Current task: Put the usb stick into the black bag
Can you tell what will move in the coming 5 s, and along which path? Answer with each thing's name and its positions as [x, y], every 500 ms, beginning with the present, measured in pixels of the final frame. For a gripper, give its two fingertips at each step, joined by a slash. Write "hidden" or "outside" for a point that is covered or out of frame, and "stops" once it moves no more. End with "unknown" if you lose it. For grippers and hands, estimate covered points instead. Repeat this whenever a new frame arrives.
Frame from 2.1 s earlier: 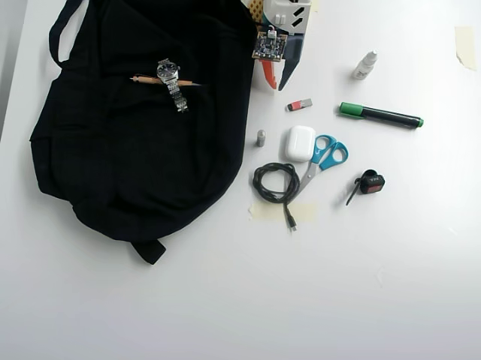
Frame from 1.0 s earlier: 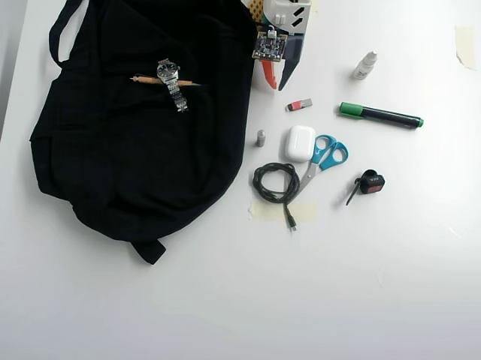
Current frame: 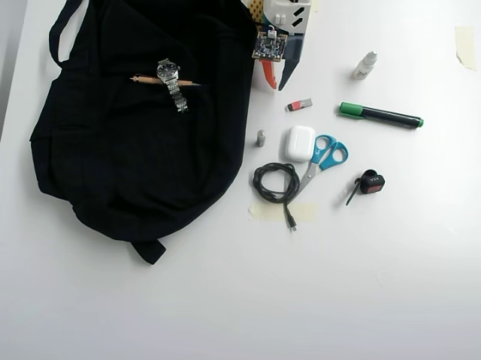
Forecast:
orange and grey gripper: [274, 88]/[280, 91] [279, 88]/[285, 91] [299, 88]/[305, 89] [306, 81]/[311, 83] [305, 70]/[309, 74] [302, 77]/[305, 83] [301, 86]/[304, 90] [300, 95]/[303, 97] [298, 92]/[303, 99] [295, 87]/[302, 99] [295, 89]/[302, 105]

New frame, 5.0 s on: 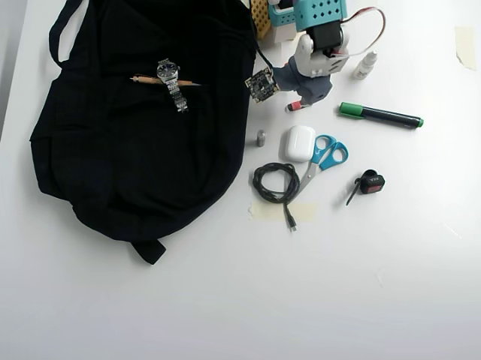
red and silver usb stick: [300, 105] [300, 105] [300, 105] [299, 104] [299, 106] [299, 108] [299, 110] [301, 117] [298, 109] [280, 89] [213, 64]
orange and grey gripper: [295, 89]/[302, 105] [298, 93]/[305, 110] [297, 96]/[303, 113] [295, 97]/[301, 114] [295, 100]/[301, 115] [297, 104]/[301, 115] [298, 107]/[301, 115] [299, 114]/[304, 122] [294, 111]/[304, 114] [274, 91]/[287, 93] [208, 61]/[219, 69]

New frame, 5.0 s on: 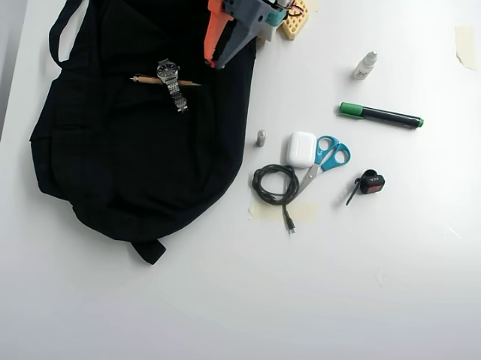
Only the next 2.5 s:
red and silver usb stick: [213, 64] [195, 72] [159, 83] [164, 88] stops
orange and grey gripper: [208, 61]/[219, 69] [193, 71]/[201, 76] [156, 65]/[174, 86] [226, 99]/[231, 102] [267, 106]/[272, 108] [271, 96]/[277, 98]

